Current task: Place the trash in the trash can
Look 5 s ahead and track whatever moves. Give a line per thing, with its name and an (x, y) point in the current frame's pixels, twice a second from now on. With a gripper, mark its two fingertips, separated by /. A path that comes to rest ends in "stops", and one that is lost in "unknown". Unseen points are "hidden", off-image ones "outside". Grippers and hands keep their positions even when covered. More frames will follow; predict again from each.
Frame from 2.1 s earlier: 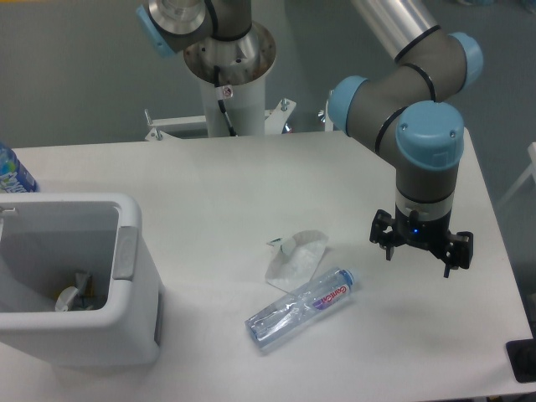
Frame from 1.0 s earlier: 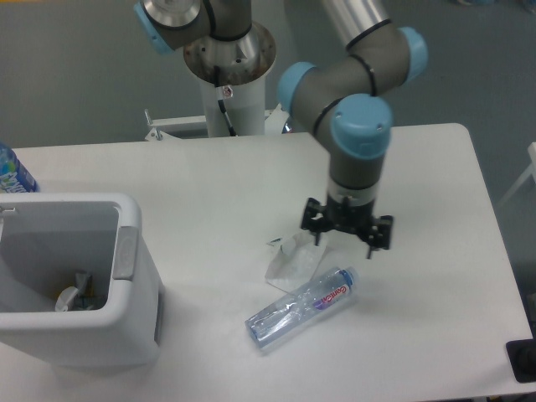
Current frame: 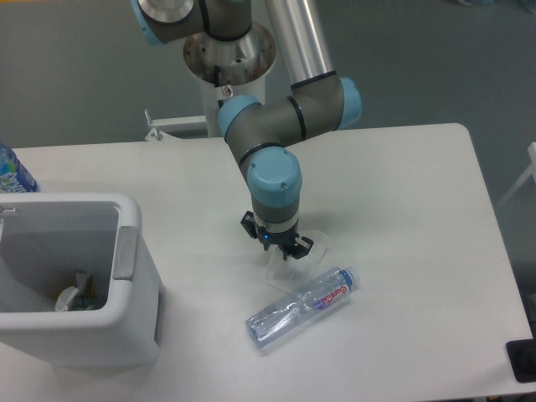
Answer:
white crumpled plastic wrapper: (296, 259) (294, 263) (279, 263) (254, 258) (218, 250) (137, 244) (88, 274) (90, 299) stops
gripper: (278, 252)/(278, 252) (279, 255)/(279, 255) (264, 247)/(264, 247) (233, 240)/(233, 240) (199, 237)/(199, 237) (108, 214)/(108, 214) (84, 232)/(19, 194) (163, 259)/(97, 228) (319, 294)/(255, 272) (343, 326)/(288, 309) (321, 345)/(271, 322)

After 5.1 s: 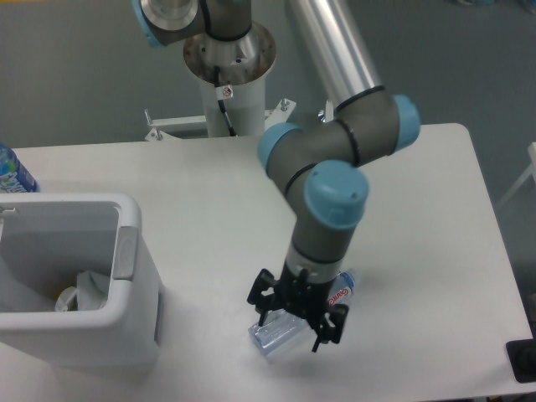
clear plastic bottle: (302, 312) (302, 312) (302, 312) (304, 312) (303, 306) (309, 307) (316, 310) (312, 316) (271, 280) (154, 247) (67, 253)
gripper: (316, 347)/(267, 323) (289, 348)/(249, 319) (289, 346)/(253, 316) (284, 353)/(249, 323) (273, 347)/(258, 334) (296, 345)/(280, 334) (313, 346)/(293, 335) (323, 351)/(298, 339) (318, 300)/(289, 281) (153, 248)/(124, 218) (59, 270)/(34, 241)

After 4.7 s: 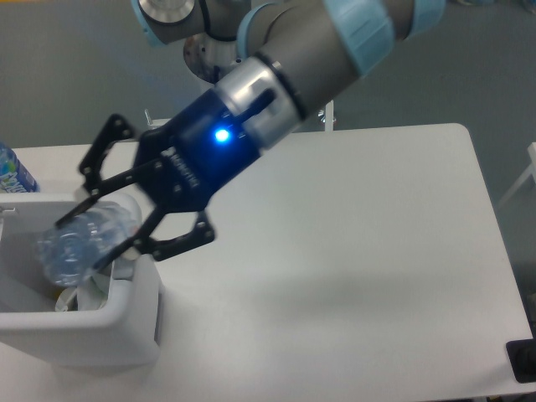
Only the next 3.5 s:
clear plastic bottle: (86, 244) (52, 260) (62, 264) (84, 264) (106, 265) stops
gripper: (92, 263)/(65, 233) (47, 275)/(22, 245) (58, 314)/(4, 252) (111, 297)/(53, 235) (274, 303)/(210, 258) (363, 314)/(296, 294) (409, 289)/(352, 273) (424, 269)/(369, 255)

